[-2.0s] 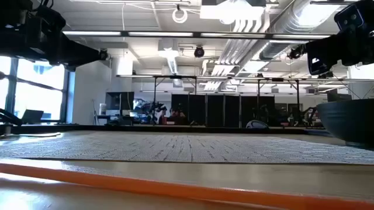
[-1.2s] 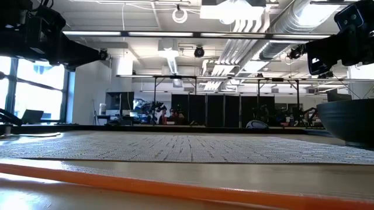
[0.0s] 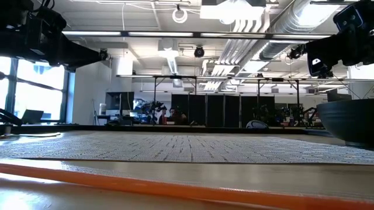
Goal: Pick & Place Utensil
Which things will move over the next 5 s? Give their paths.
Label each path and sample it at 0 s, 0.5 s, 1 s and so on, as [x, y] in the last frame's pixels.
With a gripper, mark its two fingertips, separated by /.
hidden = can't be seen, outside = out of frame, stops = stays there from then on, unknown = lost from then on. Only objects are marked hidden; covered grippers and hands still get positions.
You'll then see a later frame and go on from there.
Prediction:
black bowl: [363, 122] [363, 122] [363, 122] [363, 122] [363, 122] [363, 122] [363, 122] [363, 122] [365, 122] [369, 122] [370, 119]
robot's right gripper: [305, 48]/[304, 48] [306, 47]/[305, 48] [299, 42]/[298, 43] [291, 50]/[291, 51] [282, 56]/[282, 57] [290, 66]/[290, 67] [308, 84]/[307, 84] [316, 95]/[308, 94] [325, 114]/[310, 111] [325, 118]/[320, 117] [325, 108]/[323, 108]

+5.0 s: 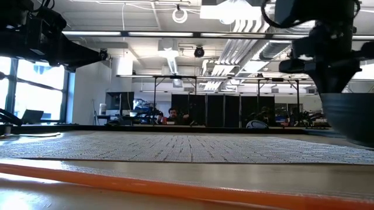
black bowl: [370, 119] [296, 63] [223, 75] [206, 99] [204, 114] [193, 115] [191, 118] stops
robot's right gripper: [325, 108]/[323, 108] [269, 65]/[269, 65] [220, 76]/[220, 76] [207, 97]/[208, 97] [212, 109]/[213, 109] [202, 107]/[202, 107] [196, 106]/[198, 107] [190, 88]/[194, 92] [204, 74]/[206, 79] [259, 79]/[258, 81] [354, 59]/[340, 64]

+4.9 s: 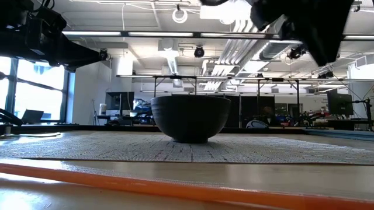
tall black cup: hidden hidden hidden hidden hidden hidden hidden hidden hidden [368, 63] [329, 78]
robot's right gripper: [335, 64]/[326, 67] outside/[371, 57] outside outside outside outside outside outside outside outside [315, 74]/[337, 83]

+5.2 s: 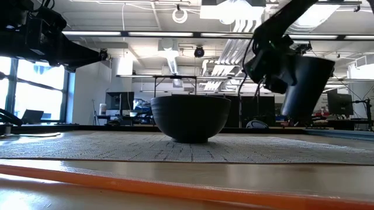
tall black cup: [306, 88] [271, 103] [263, 108] [262, 110] [260, 110] [259, 111] stops
robot's right gripper: [296, 84]/[323, 90] [252, 100]/[279, 105] [250, 105]/[279, 109] [248, 108]/[279, 115] [245, 110]/[276, 118] [243, 114]/[273, 123] [247, 124]/[274, 133] [243, 117]/[267, 126] [230, 72]/[248, 81] [202, 26]/[212, 41] outside/[161, 37]

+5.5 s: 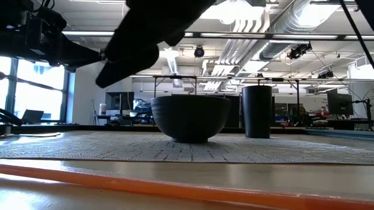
orange chopstick: [190, 191] [190, 191] [190, 191] [213, 188] [194, 174] [227, 46] [245, 23] [255, 35] [261, 42] [251, 36] [244, 46]
robot's right gripper: [104, 55]/[97, 80] [56, 74]/[83, 89] outside/[56, 133] [75, 177]/[91, 167] [77, 174]/[79, 173] outside outside [225, 13]/[225, 13] [228, 15]/[228, 15] outside [234, 24]/[234, 24]

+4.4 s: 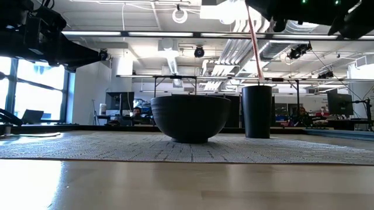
orange chopstick: [253, 34] [244, 43] [243, 58] [245, 63] [246, 63] [246, 63] [248, 69] [248, 82] [245, 91] stops
robot's left gripper: [101, 59]/[99, 56] [101, 59]/[99, 56] [101, 59]/[99, 56] [101, 59]/[99, 56] [101, 59]/[99, 56] [101, 59]/[99, 56] [101, 59]/[99, 56] [101, 59]/[99, 56] [101, 59]/[99, 56] [102, 49]/[100, 44] [91, 42]/[82, 33]
robot's right gripper: outside [237, 17]/[237, 17] [232, 32]/[232, 32] [235, 36]/[235, 36] [235, 36]/[235, 36] [236, 35]/[236, 35] [237, 39]/[237, 39] [235, 53]/[238, 54] [232, 27]/[238, 30] outside outside/[218, 6]

